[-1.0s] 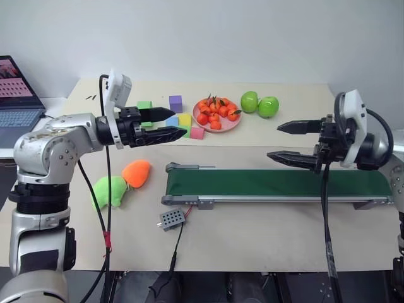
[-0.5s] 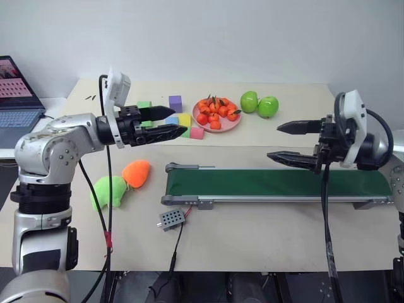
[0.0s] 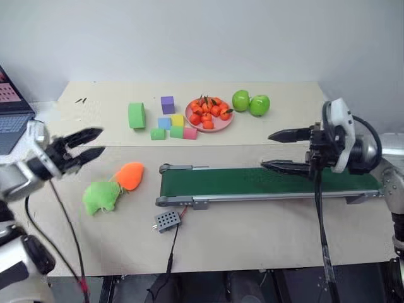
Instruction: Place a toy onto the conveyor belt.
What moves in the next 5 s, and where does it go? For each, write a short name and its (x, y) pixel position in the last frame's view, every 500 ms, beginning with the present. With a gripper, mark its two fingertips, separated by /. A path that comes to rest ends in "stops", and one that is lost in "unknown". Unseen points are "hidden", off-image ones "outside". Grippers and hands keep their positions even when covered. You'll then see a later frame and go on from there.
green plush toy: (102, 197) (105, 194) (108, 193) (110, 192) (114, 191) (107, 189) (144, 121) (168, 134) (183, 160) (195, 182) (210, 182)
left gripper: (103, 129)/(105, 148) (35, 181)/(45, 202) (73, 192)/(80, 211) (91, 190)/(94, 205) (105, 189)/(105, 198) (99, 188)/(97, 193) (138, 116)/(134, 122) (162, 130)/(159, 139) (179, 160)/(177, 170) (191, 187)/(196, 201) (182, 175)/(185, 204)
right gripper: (268, 138)/(260, 164) (252, 141)/(248, 166) (254, 140)/(250, 165) (261, 137)/(256, 163) (266, 134)/(260, 161) (264, 135)/(259, 161) (262, 133)/(256, 158) (263, 140)/(257, 165) (262, 147)/(258, 172) (262, 153)/(259, 178) (265, 152)/(261, 177)

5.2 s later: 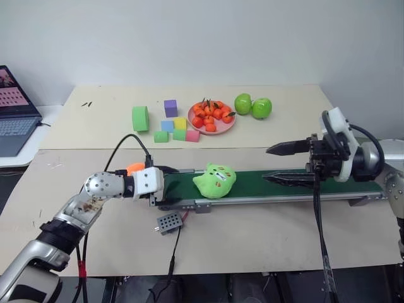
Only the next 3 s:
green plush toy: (216, 181) (257, 181) (296, 181) (333, 180) (355, 180) hidden hidden
left gripper: (179, 170)/(181, 206) (176, 164)/(179, 188) (171, 145)/(176, 169) (169, 135)/(176, 157) (170, 129)/(178, 152) stops
right gripper: (266, 151)/(261, 177) (274, 151)/(270, 176) (279, 148)/(274, 174) (281, 145)/(275, 171) (282, 143)/(275, 169) stops

